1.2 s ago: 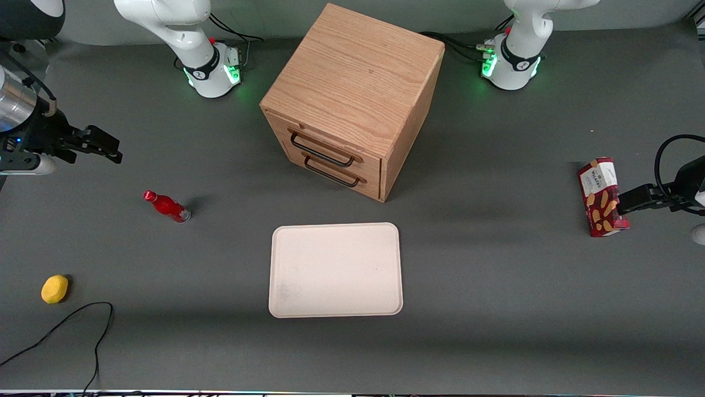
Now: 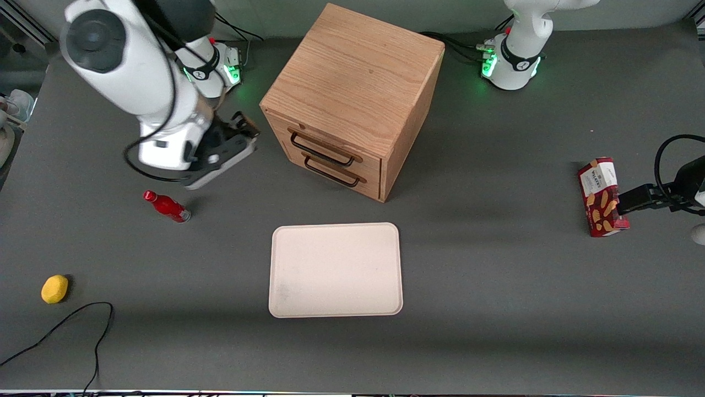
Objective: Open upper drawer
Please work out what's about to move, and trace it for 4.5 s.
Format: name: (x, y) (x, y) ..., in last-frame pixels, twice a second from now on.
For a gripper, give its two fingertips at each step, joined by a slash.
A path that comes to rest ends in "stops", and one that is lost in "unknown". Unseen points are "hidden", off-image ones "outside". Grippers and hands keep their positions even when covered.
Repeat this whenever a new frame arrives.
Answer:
wooden upper drawer with black handle: (348, 114) (348, 114) (348, 114) (348, 114) (346, 117) (337, 131) (318, 158) (302, 179) (299, 183) (299, 184)
gripper: (216, 172)/(251, 149) (261, 165)/(285, 133) (288, 175)/(310, 145) (301, 181)/(321, 152) (306, 188)/(326, 160) (290, 208)/(311, 180) (258, 240)/(283, 214) (233, 261)/(261, 236) stops

